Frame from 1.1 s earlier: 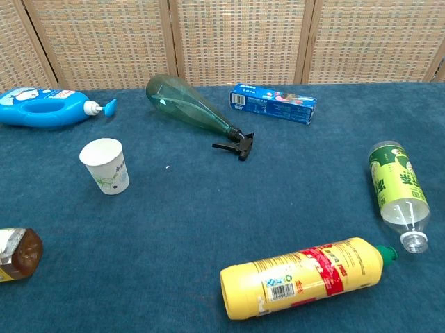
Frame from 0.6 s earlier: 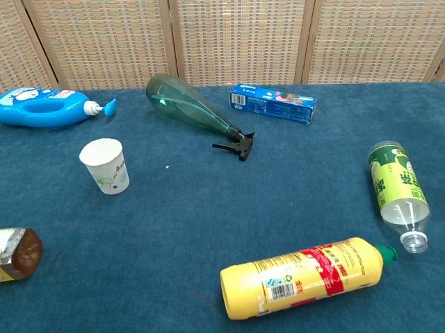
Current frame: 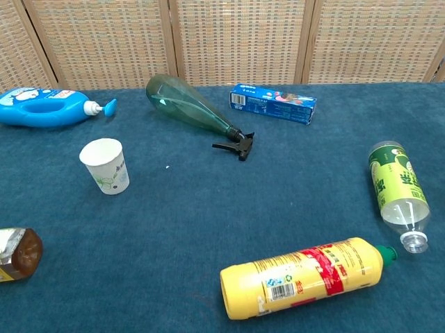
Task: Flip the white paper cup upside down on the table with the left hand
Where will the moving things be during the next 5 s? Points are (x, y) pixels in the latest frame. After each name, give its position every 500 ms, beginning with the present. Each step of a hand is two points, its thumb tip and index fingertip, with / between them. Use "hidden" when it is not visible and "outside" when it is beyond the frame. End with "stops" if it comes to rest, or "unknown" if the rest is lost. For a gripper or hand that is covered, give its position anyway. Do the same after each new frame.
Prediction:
white paper cup: (105, 166) (105, 166) (105, 166) (105, 166) (102, 167) (108, 158) (110, 158) (106, 170) (92, 170) (88, 176) (89, 175)
left robot hand: outside (0, 135)/(19, 87) (60, 173)/(95, 124) (88, 177)/(120, 132) (96, 176)/(116, 143) (102, 164)/(112, 136) (104, 166)/(110, 137) (99, 180)/(103, 153) (81, 182)/(94, 148) (84, 173)/(102, 128) (94, 186)/(111, 154)

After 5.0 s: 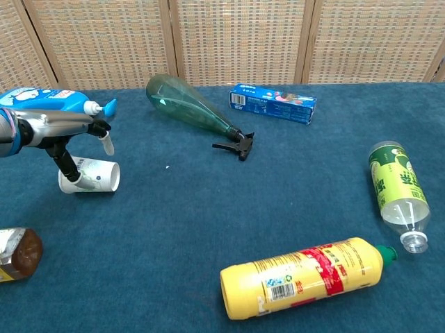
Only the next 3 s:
white paper cup: (89, 175) (88, 176) (86, 170) (96, 139) (104, 150) (110, 171) (109, 173)
left robot hand: (94, 186)/(111, 154) (99, 193)/(115, 162) (97, 183)/(113, 159) (107, 141)/(113, 114) (111, 149)/(114, 122) (108, 171)/(109, 143) (97, 163)/(99, 111)

